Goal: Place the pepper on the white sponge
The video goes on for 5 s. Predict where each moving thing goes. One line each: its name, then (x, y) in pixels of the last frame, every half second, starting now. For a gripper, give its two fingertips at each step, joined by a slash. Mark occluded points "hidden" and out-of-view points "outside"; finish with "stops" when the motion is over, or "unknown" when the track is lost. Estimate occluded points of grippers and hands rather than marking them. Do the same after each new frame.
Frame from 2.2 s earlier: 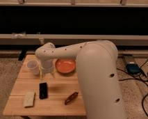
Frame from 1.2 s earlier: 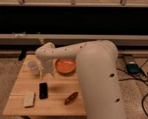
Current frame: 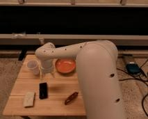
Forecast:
dark red pepper: (71, 98) (71, 98) (71, 98) (71, 98) (71, 98) (71, 99) (68, 97) (59, 92) (43, 89) (34, 92) (30, 95)
robot's right gripper: (41, 80)/(54, 77) (44, 82)/(57, 80) (54, 90)/(67, 90) (63, 97)/(76, 99) (64, 98)/(77, 102) (65, 97)/(76, 100) (68, 96)/(71, 97) (61, 91)/(63, 92) (43, 87)/(45, 86) (32, 92)/(34, 91) (29, 95)/(32, 94)

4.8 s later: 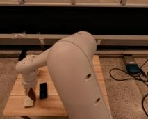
dark red pepper: (31, 94) (28, 97) (26, 99) (26, 100) (23, 102) (20, 104) stops
white sponge: (29, 100) (29, 100) (29, 99) (30, 99) (37, 94) (40, 92) (40, 92) (40, 92) (40, 92) hidden hidden
black rectangular block: (43, 91) (43, 91) (43, 91) (43, 91) (45, 90) (47, 89) (47, 89) hidden hidden hidden hidden
robot's right gripper: (30, 94)/(33, 93) (26, 98)/(29, 97) (19, 103)/(32, 97) (17, 104)/(34, 96) (20, 102)/(37, 94) (22, 99)/(39, 93) (19, 100)/(37, 91) (13, 105)/(31, 93) (13, 105)/(30, 94) (12, 106)/(30, 95) (9, 109)/(26, 96)

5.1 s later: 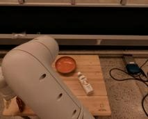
dark red pepper: (21, 104) (21, 104) (19, 105) (19, 105) (22, 103) (27, 100) (32, 97) (35, 95) (38, 93) (39, 92) (41, 92)
robot's right gripper: (9, 109)/(26, 96) (7, 112)/(24, 99) (9, 113)/(24, 101) (17, 109)/(21, 106) (22, 103)/(23, 102) (27, 99)/(28, 99) (32, 97)/(33, 96) (34, 94)/(35, 93) (37, 91)/(38, 91) (38, 91)/(41, 89) (34, 92)/(46, 87)

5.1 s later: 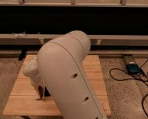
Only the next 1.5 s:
dark red pepper: (41, 92) (44, 91) (45, 90) (45, 90)

